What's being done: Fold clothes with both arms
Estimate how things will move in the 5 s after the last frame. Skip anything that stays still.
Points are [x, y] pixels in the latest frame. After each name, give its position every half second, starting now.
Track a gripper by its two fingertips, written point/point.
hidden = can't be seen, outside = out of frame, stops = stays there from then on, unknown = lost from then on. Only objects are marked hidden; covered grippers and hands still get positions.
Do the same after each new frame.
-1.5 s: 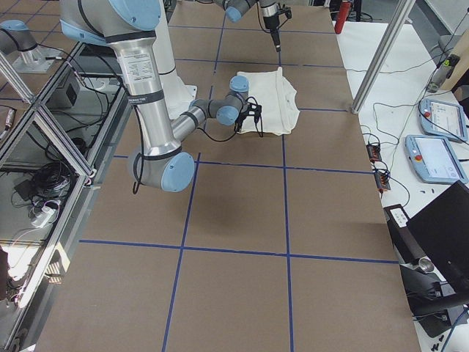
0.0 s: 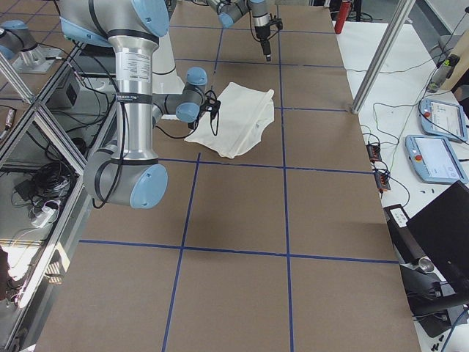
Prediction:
cream white garment: [234, 120] [234, 120] [234, 120] [234, 120] [234, 120] [234, 120] [234, 120] [241, 117] [251, 113] [260, 109] [264, 107]
robot's left gripper: [264, 56]/[267, 62] [237, 75]/[243, 81] [227, 81]/[233, 87] [227, 81]/[232, 87] [227, 82]/[233, 87] [227, 83]/[232, 88] [229, 86]/[229, 86] [237, 82]/[237, 82] [259, 77]/[259, 77] [287, 81]/[287, 81] [301, 86]/[301, 86]
robot's right gripper: [201, 116]/[196, 128] [225, 100]/[218, 116] [229, 99]/[223, 114] [230, 99]/[223, 115] [230, 100]/[224, 116] [231, 100]/[224, 116] [231, 100]/[224, 116] [231, 100]/[224, 116] [233, 101]/[226, 116] [235, 103]/[228, 118] [236, 103]/[228, 119]

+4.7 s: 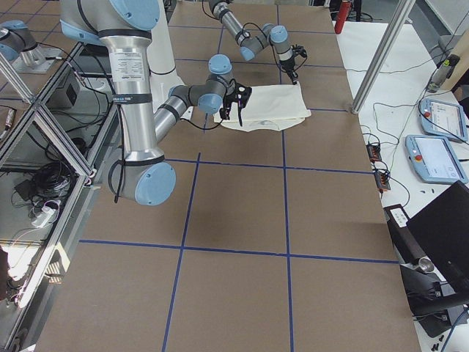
robot's left gripper: [294, 84]/[294, 84] [303, 86]/[303, 86] [304, 80]/[307, 83] [291, 71]/[296, 77] [275, 59]/[279, 65] [266, 57]/[268, 64] [265, 58]/[267, 65] [264, 58]/[267, 65] [263, 59]/[266, 66] [261, 62]/[264, 68] [259, 64]/[262, 70]
robot's right gripper: [235, 103]/[228, 119] [236, 104]/[229, 120] [236, 107]/[229, 123] [239, 111]/[233, 126] [235, 105]/[232, 117] [228, 107]/[227, 117] [225, 111]/[225, 120] [223, 115]/[224, 123] [225, 117]/[227, 126] [228, 120]/[230, 128] [229, 124]/[230, 133]

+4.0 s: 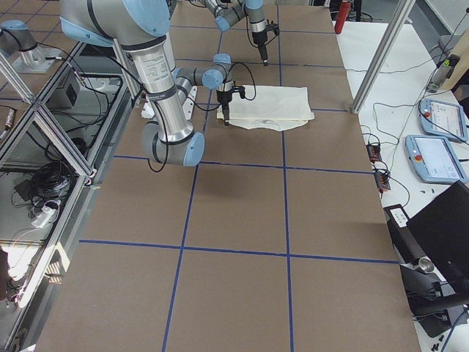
robot's left gripper: [263, 59]/[266, 66] [261, 62]/[264, 68] [259, 64]/[262, 70] [256, 66]/[259, 72] [235, 78]/[241, 83] [222, 83]/[228, 90] [220, 84]/[227, 91] [221, 85]/[226, 91] [221, 86]/[226, 91] [223, 86]/[223, 87] [223, 86]/[223, 87]
robot's right gripper: [225, 117]/[227, 126] [228, 120]/[230, 128] [229, 124]/[230, 133] [233, 113]/[234, 122] [234, 99]/[235, 111] [235, 98]/[236, 110] [237, 98]/[238, 110] [237, 99]/[238, 111] stops

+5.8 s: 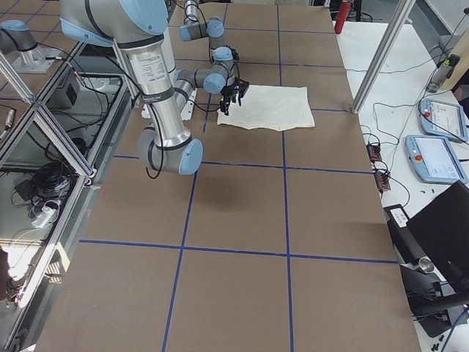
cream white garment: [265, 107] [265, 107] [265, 107] [265, 107] [265, 107] [266, 107] [266, 106] [264, 105] [256, 103] stops
robot's left gripper: [223, 86]/[223, 87] [222, 86]/[223, 87] [222, 87]/[223, 87] [223, 87]/[223, 87] [223, 87]/[223, 87] [223, 86]/[223, 87] [223, 87]/[223, 87] [223, 86]/[223, 86] [216, 82]/[216, 82] [205, 76]/[205, 76] [211, 74]/[211, 74]
robot's right gripper: [234, 103]/[227, 115] [232, 109]/[224, 120] [229, 114]/[222, 125] [230, 115]/[224, 126] [230, 115]/[224, 126] [230, 115]/[225, 125] [229, 119]/[228, 120] [230, 117]/[229, 118] [225, 112]/[225, 113] [213, 107]/[212, 107] [221, 104]/[221, 105]

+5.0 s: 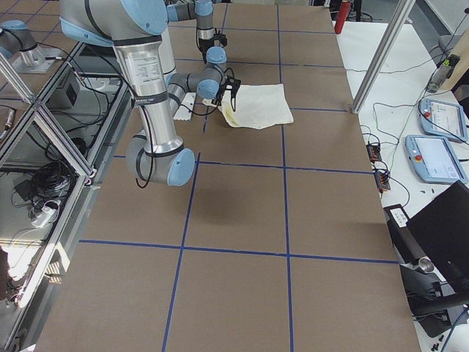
cream white garment: [252, 103] [257, 104] [263, 105] [268, 106] [270, 107] stops
robot's left gripper: [209, 74]/[210, 74] [233, 64]/[234, 64] [248, 67]/[248, 68] [263, 72]/[264, 72] [279, 74]/[279, 75] [283, 75]/[285, 77] [286, 68]/[292, 74] [282, 66]/[288, 72] [281, 64]/[286, 70] [280, 63]/[285, 69] [278, 63]/[282, 68]
robot's right gripper: [220, 104]/[219, 105] [242, 102]/[242, 103] [262, 99]/[261, 100] [269, 101]/[269, 102] [277, 106]/[277, 106] [286, 104]/[281, 111] [292, 95]/[283, 107] [273, 95]/[265, 106] [268, 101]/[264, 111] [282, 108]/[280, 118] [297, 111]/[295, 121]

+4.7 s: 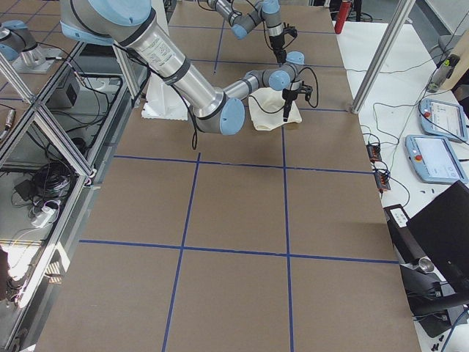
cream white garment: [272, 108] [272, 108] [272, 108] [272, 108] [272, 108] [269, 107] [263, 105] [258, 103] stops
robot's left gripper: [280, 63]/[285, 69] [273, 67]/[277, 71] [267, 80]/[269, 82] [267, 85]/[269, 87] [265, 89]/[266, 90] [254, 93]/[255, 94] [237, 96]/[237, 98] [229, 90]/[228, 91] [221, 81]/[220, 81] [245, 59]/[244, 58] [278, 26]/[275, 31]
robot's right gripper: [288, 111]/[285, 121] [303, 110]/[302, 121] [316, 105]/[316, 118] [321, 106]/[320, 119] [322, 107]/[322, 121] [323, 108]/[322, 122] [323, 108]/[323, 122] [323, 108]/[323, 122] [322, 108]/[322, 122] [314, 118]/[313, 133] [310, 143]/[313, 160]

